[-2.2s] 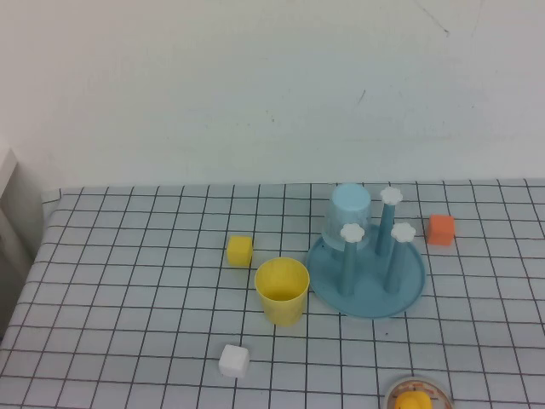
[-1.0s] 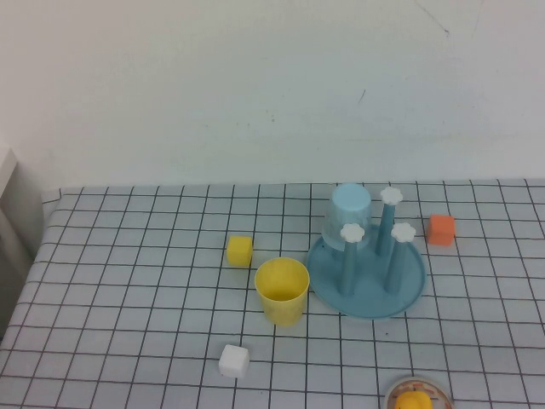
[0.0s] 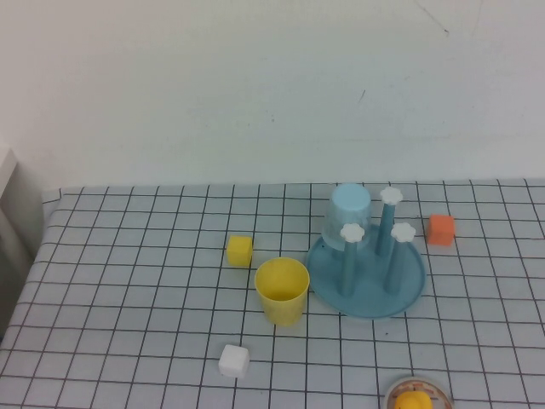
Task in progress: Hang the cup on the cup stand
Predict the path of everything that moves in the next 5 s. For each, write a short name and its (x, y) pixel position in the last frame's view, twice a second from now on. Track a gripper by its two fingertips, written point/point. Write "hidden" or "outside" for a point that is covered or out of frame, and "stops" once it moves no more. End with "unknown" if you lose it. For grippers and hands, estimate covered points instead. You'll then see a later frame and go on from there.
yellow cup: (282, 291) (282, 291) (282, 291) (282, 291) (282, 291) (285, 292) (257, 241) (175, 154) (89, 179) (38, 228) (40, 218)
robot's left gripper: outside outside (4, 391)/(4, 391) (15, 395)/(15, 395) (15, 395)/(15, 395) (15, 395)/(15, 395) outside outside outside (18, 280)/outside (2, 269)/outside
robot's right gripper: outside outside outside (336, 353)/(336, 353) (259, 309)/(271, 281) (283, 335)/(287, 311) (269, 282)/(270, 281) (148, 145)/(149, 143) (78, 213)/(79, 211) outside outside

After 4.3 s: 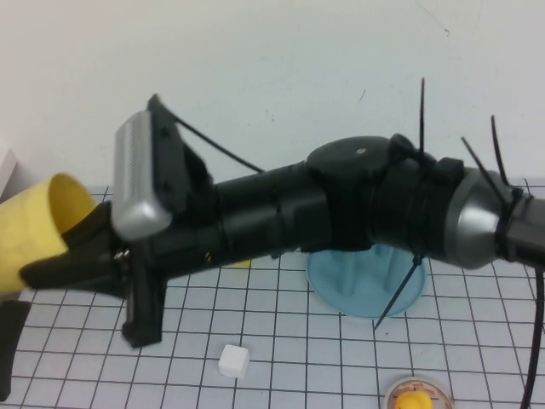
yellow cup: (37, 233) (39, 222) (42, 211) (44, 200) (202, 207) (359, 213) (369, 200) (359, 209) (355, 211) (348, 249) (345, 257)
robot's left gripper: (19, 293)/outside (6, 269)/outside outside (15, 170)/(76, 181) (187, 139)/(227, 175) (361, 176)/(386, 221) (370, 172)/(395, 204) (355, 193)/(382, 218) (348, 190)/(379, 214) (348, 192)/(379, 216) (331, 53)/(333, 55)
robot's right gripper: (17, 272)/(17, 269) outside (45, 391)/(46, 321) (260, 358)/(258, 349) (453, 249)/(453, 248) outside outside outside outside outside outside

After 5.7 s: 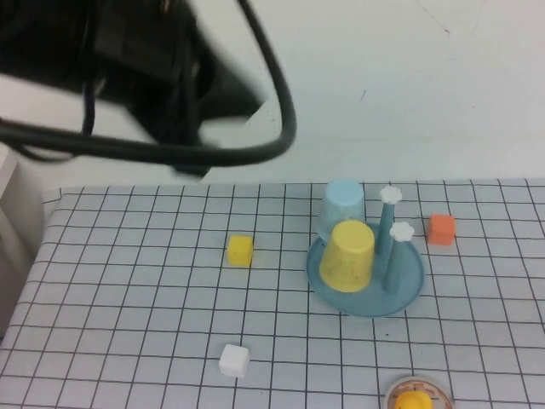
robot's left gripper: (237, 104)/(238, 104) (58, 179)/(58, 179) (93, 333)/(93, 334) outside outside outside stops

